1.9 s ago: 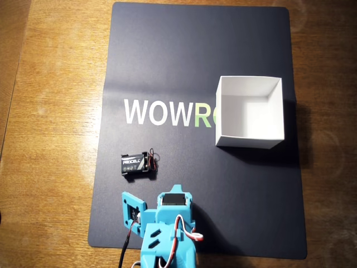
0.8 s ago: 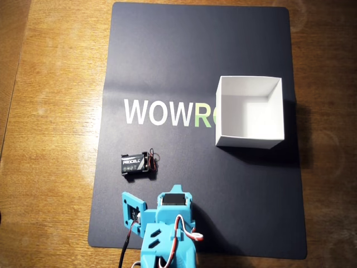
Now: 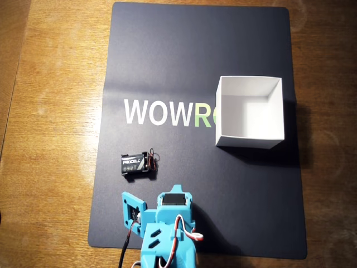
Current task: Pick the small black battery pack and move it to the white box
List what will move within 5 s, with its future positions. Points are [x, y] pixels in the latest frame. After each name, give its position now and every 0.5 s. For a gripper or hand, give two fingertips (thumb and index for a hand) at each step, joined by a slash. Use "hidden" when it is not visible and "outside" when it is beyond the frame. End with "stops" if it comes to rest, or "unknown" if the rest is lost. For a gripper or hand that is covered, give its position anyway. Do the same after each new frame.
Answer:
blue robot gripper: [177, 185]/[177, 189] [177, 185]/[177, 189] [177, 185]/[177, 189] [177, 185]/[177, 189] [177, 185]/[177, 189] [177, 185]/[177, 189] [177, 183]/[177, 187] [170, 155]/[170, 159] [148, 159]/[149, 163] [132, 160]/[134, 164] [130, 159]/[131, 164]

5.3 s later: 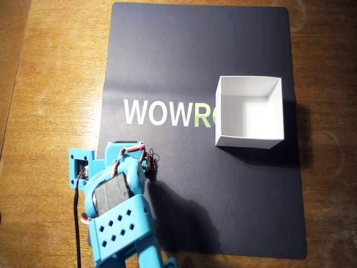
black battery pack: [138, 164] [138, 164] [138, 164] [138, 164] [137, 163] [138, 164] [138, 165] [137, 168] stops
blue robot gripper: [131, 159]/[131, 165] [132, 135]/[132, 166] [134, 148]/[134, 178] [134, 150]/[134, 179] [133, 151]/[135, 178] [133, 154]/[136, 180] [133, 156]/[137, 181] [133, 159]/[136, 180] stops

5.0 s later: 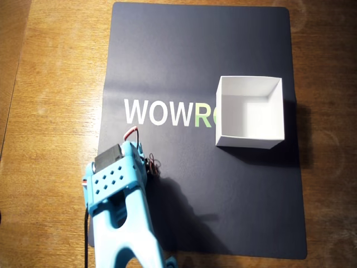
black battery pack: [137, 169] [134, 138] [150, 102] hidden hidden hidden hidden hidden hidden hidden hidden
blue robot gripper: [133, 160]/[136, 178] [129, 127]/[132, 147] [146, 81]/[148, 109] [183, 53]/[181, 87] [228, 63]/[220, 94] [266, 78]/[252, 104] [266, 85]/[254, 109] [260, 92]/[249, 114] [258, 89]/[247, 113] [263, 80]/[247, 113] [266, 74]/[247, 113]

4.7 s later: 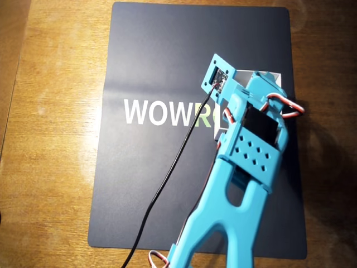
black battery pack: hidden hidden [254, 106] [254, 106] [254, 106] [254, 106] [254, 106] [254, 106] [254, 106] [254, 106] [245, 83]
blue robot gripper: [266, 74]/[247, 113] [253, 69]/[236, 110] [195, 58]/[190, 106] [176, 101]/[175, 147] [177, 132]/[175, 171] [176, 154]/[175, 173] [176, 170]/[176, 178] [176, 182]/[176, 186] [176, 186]/[176, 190] stops
human hand: outside outside outside outside outside outside outside outside outside [262, 111]/[262, 84] [236, 94]/[243, 65]

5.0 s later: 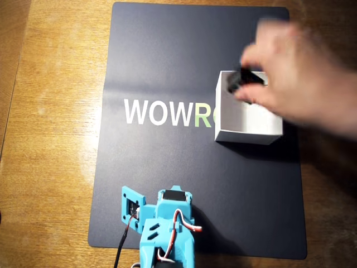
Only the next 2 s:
black battery pack: [245, 83] [172, 136] [142, 158] stops
white box: [249, 107] [249, 107] [255, 104] stops
human hand: [236, 94]/[243, 65] [198, 130]/[188, 77] [247, 138]/[217, 85] outside outside

